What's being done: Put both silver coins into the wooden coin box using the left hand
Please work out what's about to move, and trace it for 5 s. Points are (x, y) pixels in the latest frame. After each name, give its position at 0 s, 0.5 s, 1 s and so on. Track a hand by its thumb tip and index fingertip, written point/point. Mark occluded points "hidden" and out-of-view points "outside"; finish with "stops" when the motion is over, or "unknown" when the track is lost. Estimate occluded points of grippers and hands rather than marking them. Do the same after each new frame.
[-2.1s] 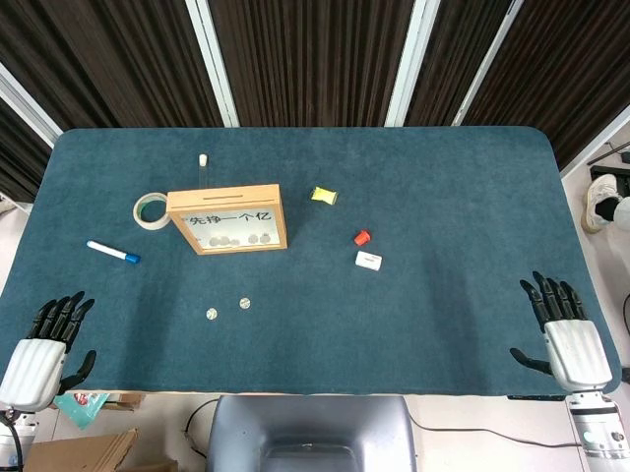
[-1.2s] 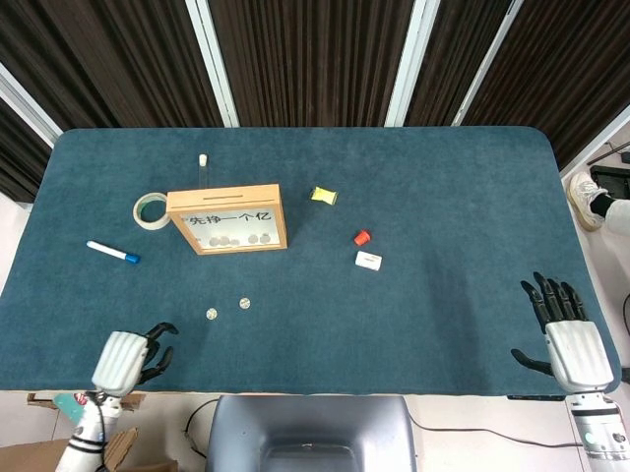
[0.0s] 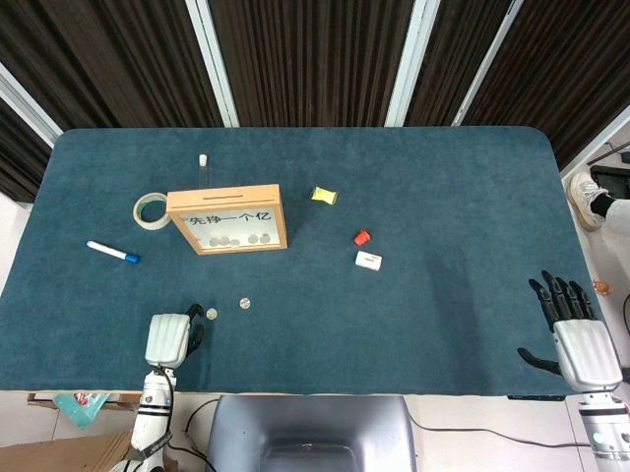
silver coin: (212, 314) (212, 314) (212, 314) (212, 314) (211, 313) (210, 313) (208, 313) (208, 313) (209, 313) (210, 311) (190, 284)
left robot hand: (201, 326)/(203, 315) (209, 322)/(211, 311) (210, 321)/(212, 311) (210, 320)/(212, 311) (210, 320)/(213, 311) (208, 319)/(212, 311) (206, 318)/(208, 311) (207, 317)/(207, 309) (208, 316)/(208, 308) (209, 315)/(210, 308) (191, 289)/(192, 282)

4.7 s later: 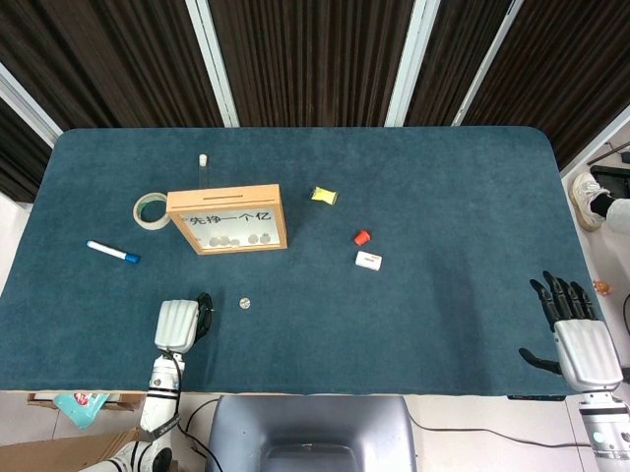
silver coin: (210, 310) (172, 262) (147, 217) (175, 189) (200, 190) (215, 193) (228, 208) (241, 233) (244, 240) stops
left robot hand: (210, 314)/(211, 307) (175, 267)/(175, 260) (153, 223)/(152, 215) (178, 193)/(178, 185) (201, 193)/(201, 185) (217, 196)/(217, 188) (223, 198)/(223, 186) (231, 216)/(233, 198) (241, 267)/(245, 251) (243, 312)/(248, 295) (247, 318)/(252, 301)

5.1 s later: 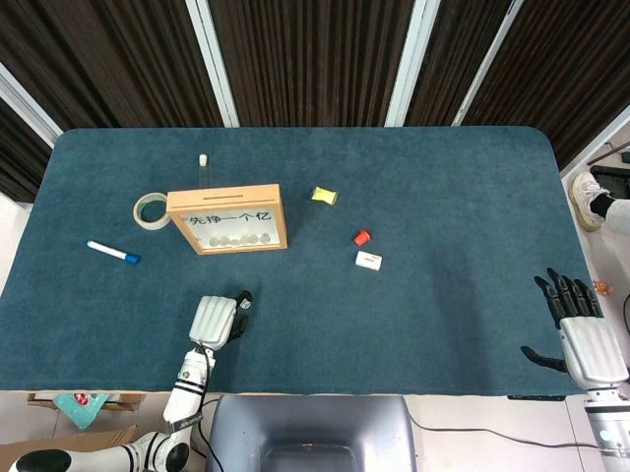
silver coin: (245, 303) (245, 303) (245, 303) (243, 302) (239, 304) (236, 305) (236, 305) (235, 304) (234, 299) (203, 251) (191, 201)
left robot hand: (246, 317)/(251, 300) (243, 313)/(249, 300) (242, 312)/(248, 300) (239, 310)/(245, 299) (236, 308)/(240, 301) (234, 308)/(236, 301) (234, 308)/(236, 301) (233, 307)/(235, 301) (232, 302)/(234, 295) (203, 255)/(203, 247) (190, 205)/(189, 197)
right robot hand: (523, 348)/(535, 278) (530, 346)/(546, 275) (531, 346)/(548, 274) (531, 346)/(548, 275) (530, 347)/(546, 275) (528, 348)/(543, 276) (526, 349)/(542, 278) (526, 349)/(540, 278) (526, 350)/(541, 279) (525, 348)/(539, 278) (529, 347)/(545, 276)

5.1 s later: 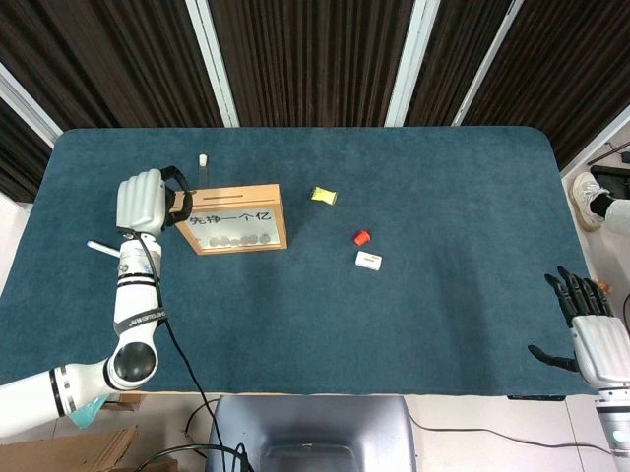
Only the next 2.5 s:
silver coin: (190, 192) (207, 191) (215, 192) (218, 194) (249, 230) (257, 239)
left robot hand: (188, 196)/(187, 188) (205, 195)/(204, 187) (214, 195)/(213, 189) (217, 197)/(215, 190) (219, 196)/(219, 179) (168, 277)/(168, 233)
right robot hand: (530, 347)/(546, 275) (530, 346)/(547, 275) (530, 346)/(547, 275) (532, 345)/(550, 274) (533, 345)/(550, 273) (521, 351)/(531, 281)

